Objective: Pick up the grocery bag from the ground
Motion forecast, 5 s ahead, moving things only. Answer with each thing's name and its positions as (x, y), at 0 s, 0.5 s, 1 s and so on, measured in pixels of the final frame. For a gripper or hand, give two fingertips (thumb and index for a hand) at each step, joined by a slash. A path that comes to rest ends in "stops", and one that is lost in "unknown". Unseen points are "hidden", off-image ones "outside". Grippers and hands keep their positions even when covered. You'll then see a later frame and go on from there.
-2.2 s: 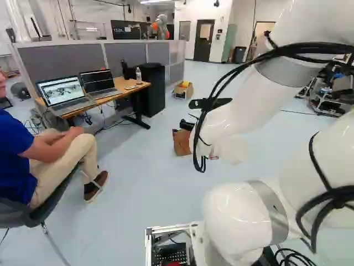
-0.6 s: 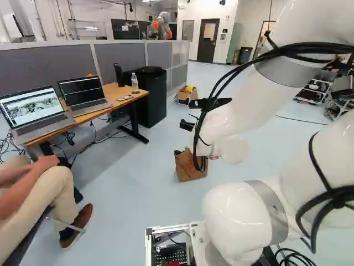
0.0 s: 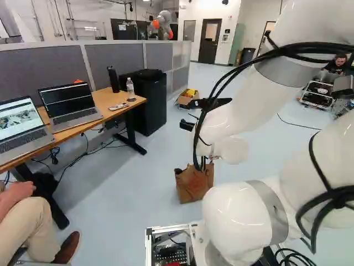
brown paper grocery bag: (195, 183) (196, 190) stops
black two-finger gripper: (183, 120)/(215, 121) (181, 117)/(212, 118) (180, 114)/(207, 115) (178, 119)/(204, 119) (179, 134)/(202, 133) (180, 149)/(200, 147) (179, 157)/(199, 156) (178, 162)/(198, 164) (179, 166)/(196, 173) (180, 170)/(194, 180) (181, 175)/(191, 183)
person's hand: (29, 182)/(35, 188) (19, 193)/(25, 199) stops

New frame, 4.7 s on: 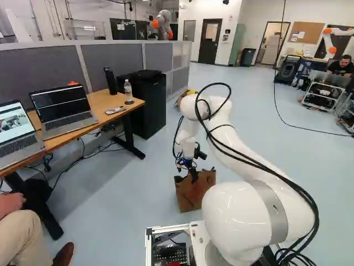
brown paper grocery bag: (196, 190) (195, 189) (193, 189) (192, 186) (191, 181) (191, 174) (192, 168) (194, 163) (195, 158) (196, 154) (198, 150)
black two-finger gripper: (180, 172)/(193, 183) (181, 176)/(190, 184) (183, 181)/(186, 185) (184, 178)/(186, 181) (185, 172)/(187, 175) (187, 165)/(188, 168) (188, 159)/(190, 161) (189, 153)/(191, 156) (190, 149)/(191, 151) (191, 145)/(192, 146) (191, 141)/(193, 143)

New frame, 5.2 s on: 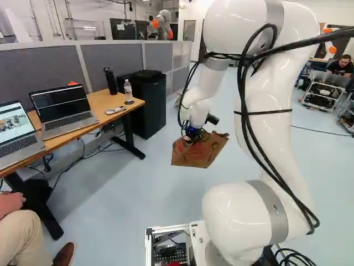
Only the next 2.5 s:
brown paper grocery bag: (199, 149) (200, 146) (201, 139) (202, 130) (201, 124) (201, 122)
black two-finger gripper: (192, 140)/(194, 141) (193, 136)/(195, 137) (195, 130)/(196, 131) (196, 122)/(198, 124) (197, 118)/(199, 120) (197, 117)/(199, 119)

